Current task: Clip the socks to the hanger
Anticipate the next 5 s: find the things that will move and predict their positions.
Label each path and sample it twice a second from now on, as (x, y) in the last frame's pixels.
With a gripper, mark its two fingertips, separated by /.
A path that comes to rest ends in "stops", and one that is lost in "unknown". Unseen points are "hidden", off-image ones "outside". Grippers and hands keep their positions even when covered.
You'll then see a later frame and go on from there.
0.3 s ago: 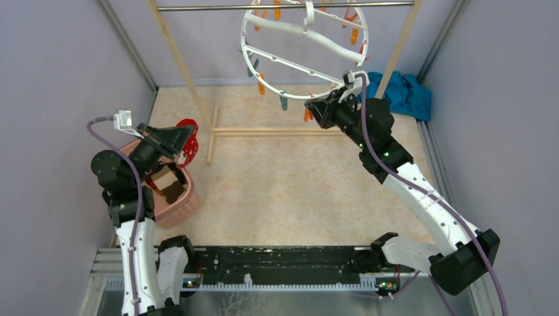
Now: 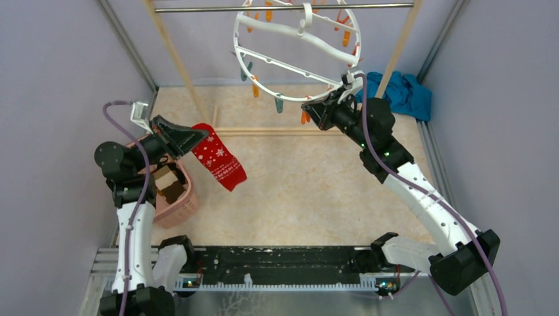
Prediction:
red Christmas sock: (218, 158) (223, 159) (228, 160) (233, 161) (237, 163) (242, 164) (247, 165) (251, 166) (256, 167) (261, 168) (266, 170)
round white clip hanger: (297, 48) (295, 49) (293, 49) (291, 50) (289, 51) (287, 51) (285, 52) (283, 53) (281, 53) stops
left gripper: (209, 132)/(208, 135) (215, 136)/(214, 139) (221, 140)/(219, 143) (227, 144)/(225, 147) (232, 147)/(231, 151) (238, 151)/(237, 155) (244, 155)/(243, 159) (250, 159)/(248, 162) (256, 163)/(254, 166) (262, 167)/(260, 170) (268, 171)/(266, 174)
right gripper: (302, 105)/(304, 109) (302, 106)/(304, 110) (301, 107)/(303, 111) (301, 108)/(303, 112) (300, 109)/(302, 113) (300, 110)/(302, 114) (299, 111)/(302, 115) (299, 112)/(301, 117) stops

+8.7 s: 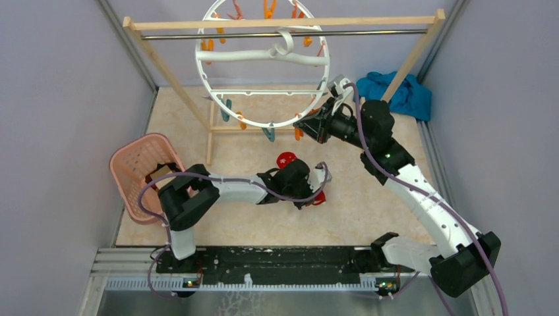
red Christmas sock: (300, 178) (308, 183) (294, 178) (294, 177) (289, 167) (280, 156) (286, 152) (288, 151) stops
round white clip hanger: (262, 59) (262, 59) (262, 58) (270, 53) (269, 54) (265, 57) (268, 52) (266, 51) (268, 50) stops
left gripper: (312, 200)/(308, 203) (308, 188)/(306, 191) (291, 173)/(289, 177) (289, 163)/(288, 167) (286, 156)/(285, 160) (280, 149)/(278, 152) (289, 142)/(288, 146) (292, 139)/(291, 143) (293, 137)/(292, 140) (294, 133)/(293, 137) (295, 130)/(294, 134)

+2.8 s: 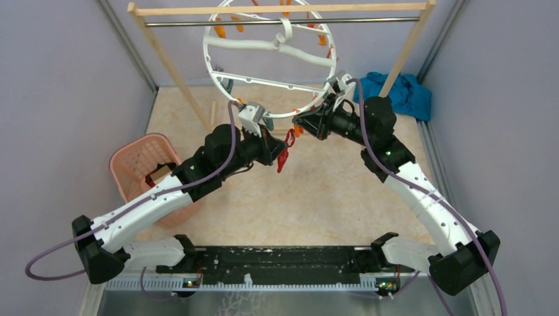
red Christmas sock: (285, 152) (287, 151) (288, 150) (289, 149) (290, 148) (291, 147) (290, 139) (287, 123) (265, 127) (272, 118) (258, 120)
round white clip hanger: (270, 52) (266, 52) (267, 50) (269, 50) (270, 49) (271, 48) (277, 47) (291, 48) stops
left gripper: (287, 143)/(286, 147) (291, 141)/(290, 144) (292, 138)/(292, 141) (294, 135)/(293, 138) (295, 132)/(294, 135) (296, 128)/(295, 132) (293, 124)/(298, 130) (286, 118)/(304, 131) (257, 131)/(278, 140) (248, 156)/(269, 167) (285, 143)/(309, 158)
right gripper: (293, 118)/(296, 123) (291, 117)/(294, 122) (292, 115)/(295, 120) (293, 113)/(296, 119) (293, 113)/(297, 120) (293, 113)/(297, 121) (296, 112)/(298, 123) (305, 109)/(298, 121) (319, 119)/(306, 131) (326, 128)/(312, 136) (337, 120)/(328, 123)

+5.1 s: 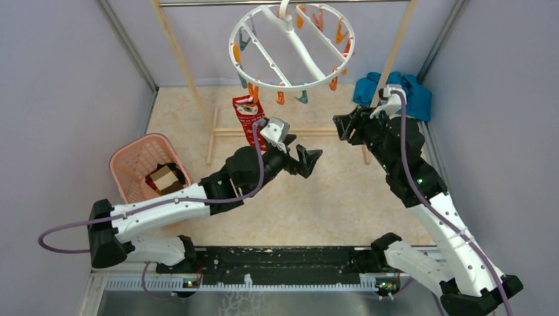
red Christmas sock: (251, 122) (258, 121) (263, 118) (258, 117) (256, 117) (261, 120) (267, 122) (263, 123) (265, 122) (259, 122) (265, 123)
left gripper: (297, 136)/(322, 152) (282, 117)/(302, 110) (267, 100)/(294, 111) (281, 110)/(300, 131) (292, 114)/(307, 139) (295, 104)/(312, 127) (299, 94)/(318, 115) (302, 92)/(318, 106) (303, 94)/(315, 102) (305, 94)/(311, 100) (304, 95)/(309, 100)
right gripper: (340, 116)/(333, 119) (344, 110)/(338, 113) (341, 112)/(334, 114) (337, 113)/(330, 115) (335, 114)/(328, 116) (335, 114)/(328, 117) (336, 114)/(328, 118) (336, 114)/(328, 118) (336, 114)/(328, 118) (333, 110)/(324, 115) (323, 99)/(313, 109)

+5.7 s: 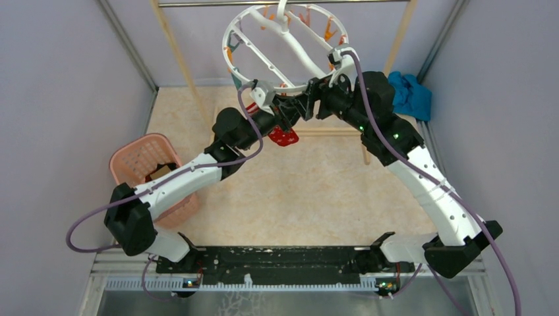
red Christmas sock: (273, 125) (260, 127) (257, 127) (256, 127) (258, 124) (262, 122) (255, 122) (256, 125) (263, 123) stops
round white clip hanger: (286, 48) (288, 47) (286, 47) (284, 46) (286, 45) (276, 46) (272, 46) (271, 46) (279, 46) (287, 45) (287, 46)
left gripper: (303, 96)/(307, 101) (301, 96)/(305, 101) (300, 96)/(304, 102) (299, 96)/(303, 102) (299, 95)/(304, 101) (278, 95)/(290, 105) (220, 114)/(236, 116) (173, 132)/(193, 139) (162, 150)/(176, 160) (170, 167)/(175, 180) (178, 177)/(181, 188)
right gripper: (309, 83)/(298, 100) (306, 87)/(297, 97) (302, 88)/(296, 95) (298, 88)/(295, 94) (296, 88)/(295, 94) (295, 88)/(296, 93) (292, 88)/(294, 93) (291, 90)/(293, 95) (295, 92)/(297, 97) stops

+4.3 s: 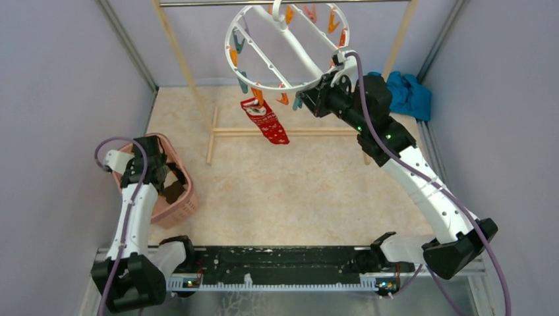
beige and brown sock: (169, 183) (169, 183) (167, 179) (163, 158) (201, 140) (245, 164) (270, 181) (270, 181) (270, 181) (272, 181) (275, 181)
round white clip hanger: (286, 45) (287, 45) (289, 46) (300, 44) (297, 44) (300, 43) (301, 43) (300, 43) (305, 43) stops
left gripper: (163, 161)/(169, 170) (175, 173)/(179, 188) (179, 178)/(180, 185) (170, 157)/(172, 161) (200, 141)/(201, 144) (242, 161)/(241, 166) (267, 162)/(268, 182) (290, 158)/(282, 184) (292, 170)/(286, 193) (292, 175)/(288, 191) (293, 178)/(289, 188)
right gripper: (298, 93)/(300, 97) (298, 93)/(301, 97) (299, 94)/(302, 99) (302, 95)/(305, 100) (302, 95)/(305, 100) (303, 95)/(306, 100) (304, 95)/(307, 100) (305, 96)/(307, 100) (309, 97)/(312, 101) stops

